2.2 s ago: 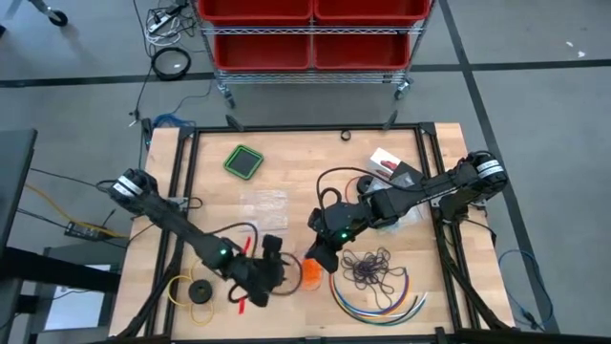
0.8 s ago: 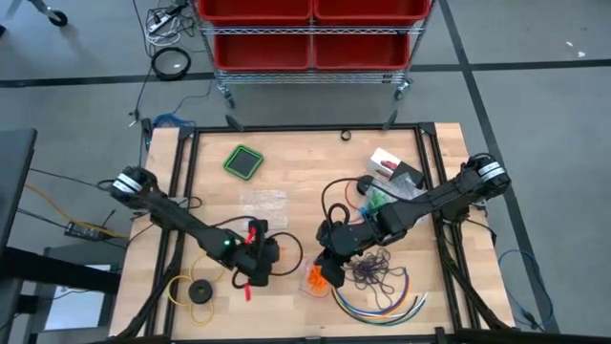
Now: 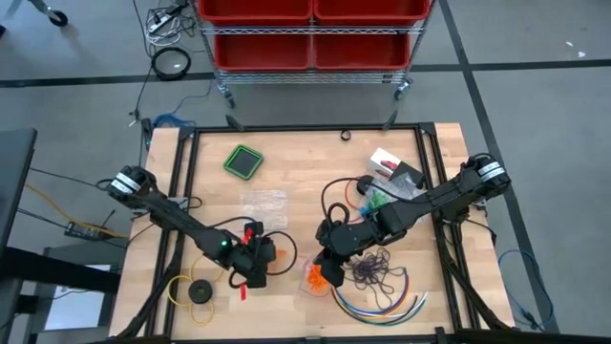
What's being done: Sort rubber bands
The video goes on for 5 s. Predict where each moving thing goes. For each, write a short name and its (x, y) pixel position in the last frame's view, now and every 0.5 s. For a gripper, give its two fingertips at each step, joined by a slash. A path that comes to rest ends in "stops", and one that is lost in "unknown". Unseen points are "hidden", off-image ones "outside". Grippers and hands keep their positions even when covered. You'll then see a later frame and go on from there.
robot's left gripper: (272, 248)/(273, 258) (271, 264)/(272, 273) (275, 271)/(276, 280) (278, 267)/(278, 275) (278, 268)/(279, 275) (278, 276)/(278, 276) (280, 278)/(280, 278) (284, 291)/(284, 291) (294, 295)/(294, 295) (308, 278)/(308, 278) (306, 259)/(305, 271)

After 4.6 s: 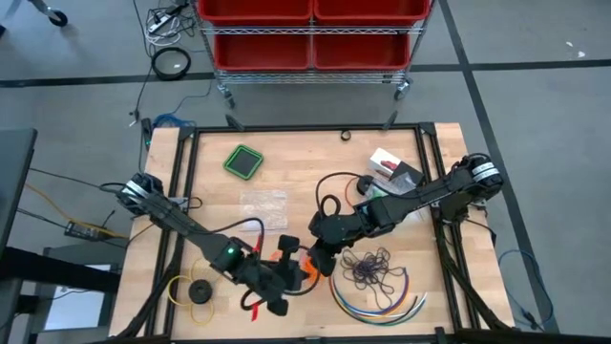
clear bag of orange rubber bands: (309, 267) (310, 268) (311, 269) (314, 267) (317, 267) (319, 269) (320, 267) (321, 264) (321, 260) stops
robot's left gripper: (309, 275)/(309, 275) (306, 259)/(304, 273) (281, 248)/(280, 263) (290, 253)/(288, 267) (297, 250)/(293, 262) (300, 251)/(297, 261) (296, 264)/(296, 264) (293, 285)/(292, 285) (311, 268)/(311, 268) (311, 255)/(311, 256) (314, 246)/(311, 263)
robot's right gripper: (308, 254)/(308, 254) (308, 254)/(308, 254) (308, 255)/(309, 255) (311, 251)/(312, 251) (315, 252)/(315, 252) (316, 253)/(316, 253) (317, 255)/(318, 255) (319, 248)/(319, 248) stops

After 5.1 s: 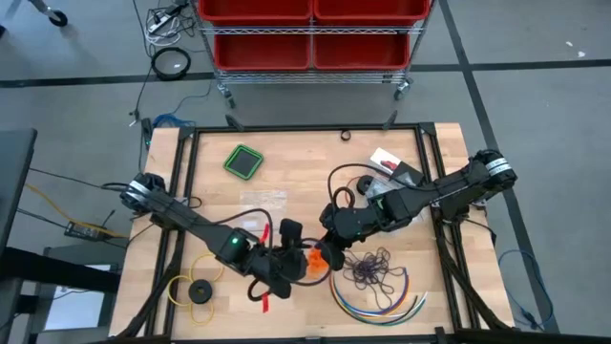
clear bag of orange rubber bands: (318, 260) (311, 265) (311, 276) (310, 276) (309, 277) (307, 277) (309, 274) (310, 269) (309, 264) (308, 261) (313, 259)
robot's left gripper: (311, 246)/(308, 263) (279, 256)/(279, 270) (287, 262)/(288, 276) (279, 262)/(279, 277) (272, 262)/(275, 276) (271, 267)/(275, 280) (272, 274)/(276, 288) (277, 281)/(280, 295) (281, 280)/(284, 294) (282, 280)/(285, 294) (278, 276)/(281, 289)
robot's right gripper: (316, 247)/(316, 246) (316, 247)/(316, 247) (316, 247)/(316, 247) (324, 304)/(324, 302) (317, 309)/(318, 300) (316, 315)/(316, 307) (311, 312)/(311, 306) (314, 293)/(315, 289) (316, 281)/(317, 275) (316, 273)/(318, 268) (327, 262)/(327, 262)

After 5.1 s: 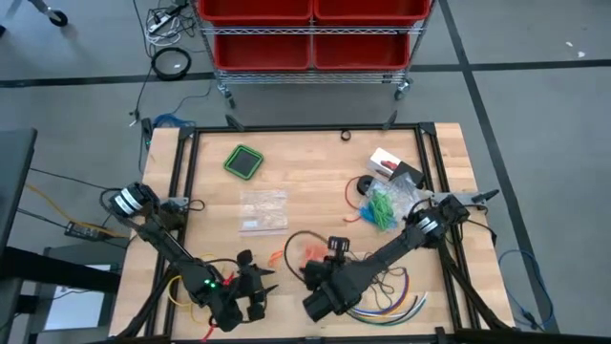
clear bag of orange rubber bands: (314, 259) hidden hidden hidden hidden hidden hidden hidden (315, 299) (308, 305) (304, 304)
robot's left gripper: (276, 273)/(278, 285) (267, 259)/(270, 272) (270, 251)/(274, 264) (283, 273)/(283, 274) (306, 290)/(306, 290) (305, 271)/(305, 271) (304, 268)/(304, 279) (296, 279)/(295, 300) (273, 291)/(274, 309) (285, 291)/(289, 307) (292, 287)/(296, 303)
robot's right gripper: (327, 261)/(327, 261) (330, 253)/(330, 253) (327, 254)/(327, 254) (328, 257)/(328, 257) (322, 268)/(322, 268) (318, 268)/(318, 268) (314, 271)/(314, 271) (314, 271)/(314, 271) (318, 285)/(318, 285) (308, 292)/(308, 292) (301, 290)/(301, 290)

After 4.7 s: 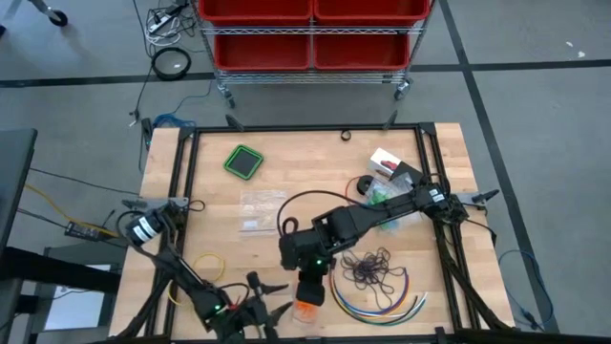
robot's left gripper: (288, 285)/(293, 301) (291, 289)/(295, 305) (290, 291)/(295, 307) (289, 286)/(294, 302) (292, 303)/(292, 304) (286, 304)/(286, 304) stops
robot's right gripper: (304, 290)/(304, 290) (303, 289)/(303, 289) (301, 277)/(301, 277) (302, 279)/(302, 279) (306, 279)/(306, 279) (331, 277)/(331, 272) (327, 284)/(326, 279) (324, 287)/(323, 282) (320, 291)/(319, 286) (318, 286)/(318, 285) (333, 274)/(333, 274)

